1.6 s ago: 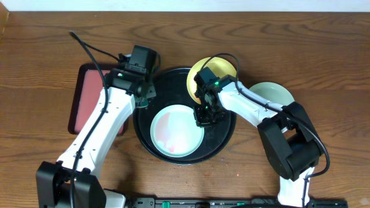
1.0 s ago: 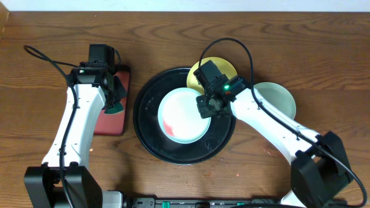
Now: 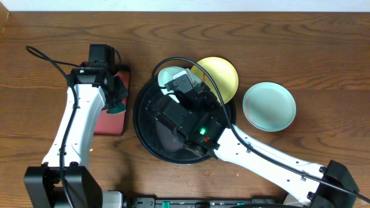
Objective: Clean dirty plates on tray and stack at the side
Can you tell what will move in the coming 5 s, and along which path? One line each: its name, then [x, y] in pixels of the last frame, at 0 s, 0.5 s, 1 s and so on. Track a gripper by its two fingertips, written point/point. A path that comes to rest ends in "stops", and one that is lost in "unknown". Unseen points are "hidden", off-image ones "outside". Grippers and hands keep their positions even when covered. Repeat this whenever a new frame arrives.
light green plate: [180, 90] [182, 94] [184, 98] [193, 93] [234, 80] [278, 84] [268, 104] stops
robot's right gripper: [203, 84]/[203, 84] [210, 71]/[210, 71] [204, 84]/[204, 84] [209, 89]/[209, 89] [272, 77]/[272, 77] [304, 95]/[304, 95] [295, 107]/[298, 109] [279, 83]/[286, 86] [245, 69]/[257, 69] [232, 69]/[242, 68] [236, 72]/[236, 72]

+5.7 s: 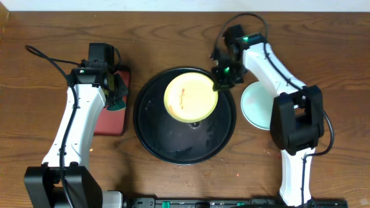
yellow plate: [191, 98] [187, 104] [185, 106] stops
green sponge: [116, 103] [117, 103] [125, 102] [144, 102] [164, 104] [170, 106] [177, 110] [181, 115] [172, 108] [172, 113] [171, 117]
robot's left gripper: [113, 94]/[115, 94] [113, 94]/[115, 94] [125, 93]/[127, 93] [146, 91]/[147, 91] [172, 101]/[174, 101] [185, 109]/[186, 109] [173, 105]/[175, 105] [190, 109]/[192, 109] [172, 106]/[173, 106] [187, 111]/[188, 112] [174, 108]/[175, 109]
robot's right gripper: [215, 89]/[215, 89] [205, 96]/[208, 96] [207, 102]/[212, 101] [209, 104]/[209, 104] stops

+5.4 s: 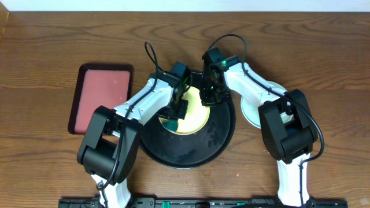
yellow plate: [184, 110] [184, 110] [184, 110] [184, 110] [184, 110] [184, 110] [184, 110] [184, 110] [184, 110] [194, 92] [199, 76]
green sponge: [171, 121] [169, 118] [177, 122] [175, 107] [171, 121] [168, 115] [172, 111] [171, 107] [144, 96] [132, 93] [130, 93]
robot's left gripper: [176, 119]/[178, 119] [175, 110]/[176, 110] [182, 119]/[184, 120] [178, 100]/[179, 101] [180, 119]/[182, 119] [177, 101]/[178, 102] [183, 116]/[185, 116] [169, 102]/[171, 101] [142, 85]/[144, 85] [131, 85]/[132, 84] [129, 84]/[131, 84]
robot's right gripper: [208, 106]/[208, 106] [208, 106]/[208, 106] [208, 106]/[208, 106] [208, 106]/[208, 106] [208, 106]/[208, 106] [208, 106]/[208, 106] [208, 106]/[208, 106] [208, 106]/[208, 106] [208, 106]/[208, 106] [216, 90]/[216, 90] [219, 71]/[219, 71]

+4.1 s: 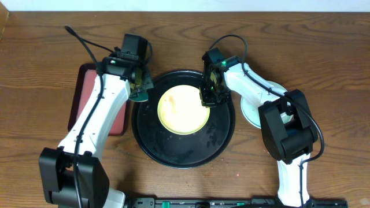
yellow plate: [184, 110] [197, 88] [200, 74] [206, 66] [211, 69] [218, 83] [239, 92] [262, 101] [268, 103] stops
green sponge: [139, 94] [131, 93] [130, 93] [130, 93] [130, 93] [130, 93] [127, 93] [124, 94] [118, 96] [112, 100] [108, 101]
robot's left gripper: [138, 85]/[140, 84] [129, 85]/[131, 84] [129, 84]/[131, 84] [129, 84]/[131, 84] [129, 84]/[131, 84] [129, 84]/[131, 84] [129, 84]/[131, 84] [125, 84]/[127, 84] [96, 86]/[98, 86] [106, 98]/[108, 98] [96, 94]/[115, 92]
robot's right gripper: [208, 106]/[208, 106] [220, 81]/[220, 81] [218, 71]/[218, 71] [222, 67]/[222, 67] [225, 71]/[225, 71] [243, 78]/[243, 78] [283, 96]/[283, 96] [291, 109]/[293, 110] [287, 110]/[295, 114] [273, 89]/[295, 97] [273, 89]/[296, 96]

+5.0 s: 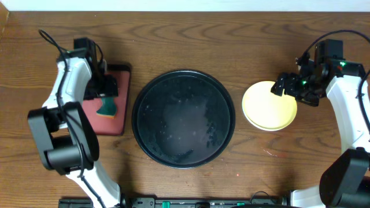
robot's left gripper: [96, 94]/[115, 92] [72, 66]/[96, 60] stops
robot's right gripper: [273, 89]/[296, 96] [289, 63]/[319, 71] [314, 72]/[355, 76] [314, 77]/[360, 75] [286, 101]/[323, 95] [266, 118]/[299, 109] [261, 124]/[291, 115] stops

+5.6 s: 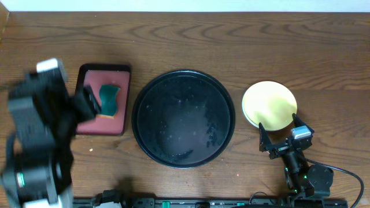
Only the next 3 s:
robot's left gripper: [66, 97]/[94, 90] [79, 114]/[107, 111] [91, 115]/[117, 113] [98, 116]/[122, 116] stops

